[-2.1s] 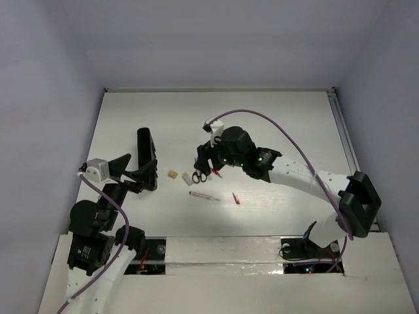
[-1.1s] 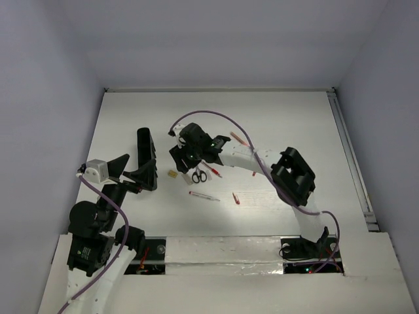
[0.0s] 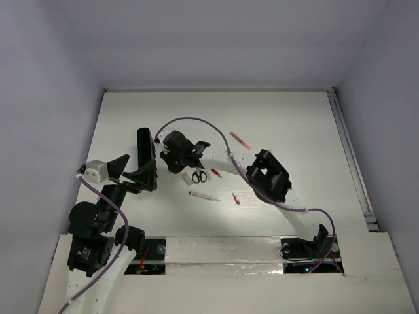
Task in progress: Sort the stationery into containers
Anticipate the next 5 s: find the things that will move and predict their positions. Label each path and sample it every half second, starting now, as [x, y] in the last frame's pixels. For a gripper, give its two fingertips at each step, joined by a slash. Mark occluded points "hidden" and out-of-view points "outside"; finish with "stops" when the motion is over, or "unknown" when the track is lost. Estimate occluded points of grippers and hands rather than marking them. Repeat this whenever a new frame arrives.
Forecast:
robot's right gripper: [172, 168]/[173, 167] [148, 138]/[149, 136] [138, 143]/[140, 142] [137, 146]/[140, 144] [136, 146]/[140, 143] [140, 150]/[144, 146] [169, 154]/[173, 151] [184, 174]/[189, 170] [184, 174]/[189, 170] stops

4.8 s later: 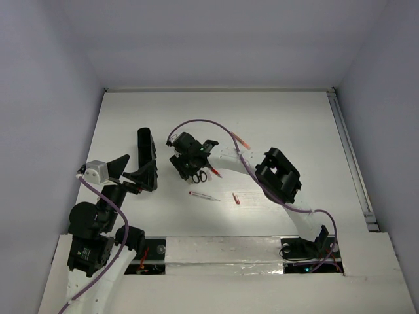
grey rectangular eraser: [187, 179] [188, 178] [165, 156] [144, 149] [139, 148] [140, 148] hidden hidden hidden hidden hidden
robot's right gripper: [183, 177]/[188, 172] [183, 175]/[186, 173] [163, 152]/[165, 151] [134, 139]/[136, 137] [133, 141]/[135, 140] [134, 142]/[137, 140] [134, 143]/[138, 139] [167, 149]/[168, 148] [196, 177]/[198, 175] stops

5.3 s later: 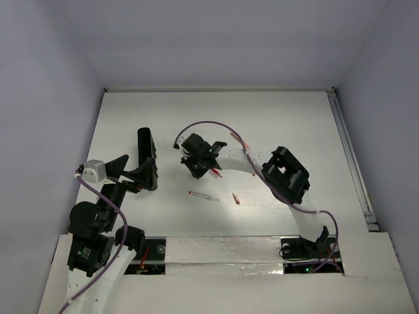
black-handled scissors: hidden hidden [179, 146] [175, 151] [173, 155] [171, 156] [168, 156] [156, 143] [144, 129] [141, 123] [142, 122]
robot's left gripper: [128, 154]/[153, 158] [128, 154]/[153, 158] [134, 154]/[158, 152] [159, 150]/[168, 149] [166, 147]/[171, 146] [165, 144]/[165, 144] [165, 143]/[166, 143] [148, 129]/[149, 129] [141, 113]/[141, 113] stops
robot's right gripper: [194, 176]/[194, 176] [191, 173]/[191, 173] [182, 157]/[182, 157] [179, 162]/[179, 162] [175, 168]/[175, 168] [173, 165]/[173, 164] [183, 171]/[186, 159] [198, 180]/[204, 168] [217, 197]/[227, 180] [222, 191]/[233, 175] [222, 189]/[234, 174]

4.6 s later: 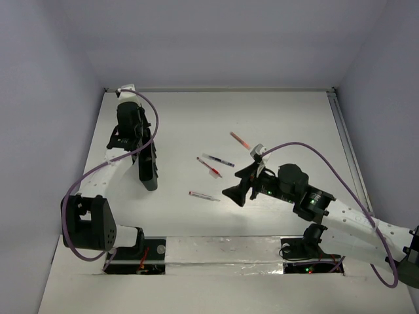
robot's left gripper: [138, 114]/[139, 114] [137, 115]/[138, 115] [138, 118]/[139, 118] [133, 120]/[143, 118] [136, 107]/[146, 105] [185, 146]/[192, 149] [202, 179]/[211, 186] [190, 159]/[204, 164] [178, 155]/[191, 158] [169, 159]/[185, 161] [167, 160]/[183, 162]
robot's right gripper: [222, 191]/[233, 175] [222, 189]/[234, 174] [222, 187]/[235, 173] [223, 186]/[235, 172] [222, 188]/[231, 179] [228, 189]/[231, 186] [242, 179]/[246, 176] [229, 190]/[235, 186] [215, 201]/[222, 194] [207, 198]/[213, 191] [210, 196]/[211, 194]

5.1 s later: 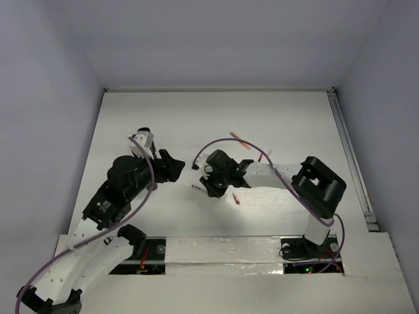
white marker with red end: [206, 191] [207, 190] [205, 181] [204, 180] [203, 179] [184, 162] [179, 152] [178, 150] [180, 154] [181, 154] [191, 152]
robot's left gripper: [167, 161]/[183, 162] [173, 166]/[187, 168] [182, 169]/[195, 171] [189, 169]/[196, 171] [194, 168]/[196, 169] [179, 155]/[181, 155] [166, 144]/[167, 144] [167, 146]/[168, 146] [171, 150]/[172, 150] [170, 149]/[171, 149] [170, 156]/[177, 157]
robot's right gripper: [210, 195]/[210, 195] [211, 193]/[211, 192] [203, 178]/[203, 178] [201, 179]/[201, 179] [201, 180]/[201, 179] [202, 169]/[213, 153] [187, 165]/[193, 159] [182, 157]/[184, 155] [181, 151]/[182, 149] [180, 150]/[180, 150] [190, 146]/[190, 146]

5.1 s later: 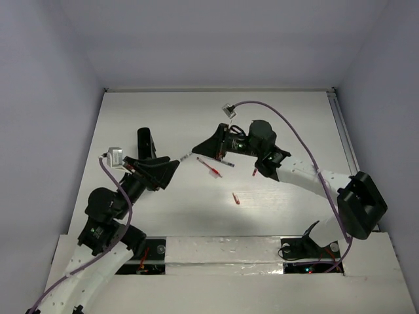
white marker with red end: [192, 152] [206, 183] [204, 179] [201, 176] [200, 175] [188, 165] [177, 155] [171, 154] stops
robot's left gripper: [169, 157]/[178, 160] [188, 180]/[197, 185] [197, 187]/[201, 191] [201, 187]/[203, 189] [201, 187]/[202, 188] [194, 177]/[195, 178] [182, 165]/[183, 165] [177, 165]/[178, 166] stops
robot's right gripper: [192, 150]/[192, 150] [206, 179]/[206, 179] [202, 178]/[202, 178] [198, 178]/[198, 177] [197, 177]/[197, 176] [199, 174]/[202, 167] [209, 174]/[209, 174] [205, 173]/[207, 172] [211, 173]/[214, 172] stops

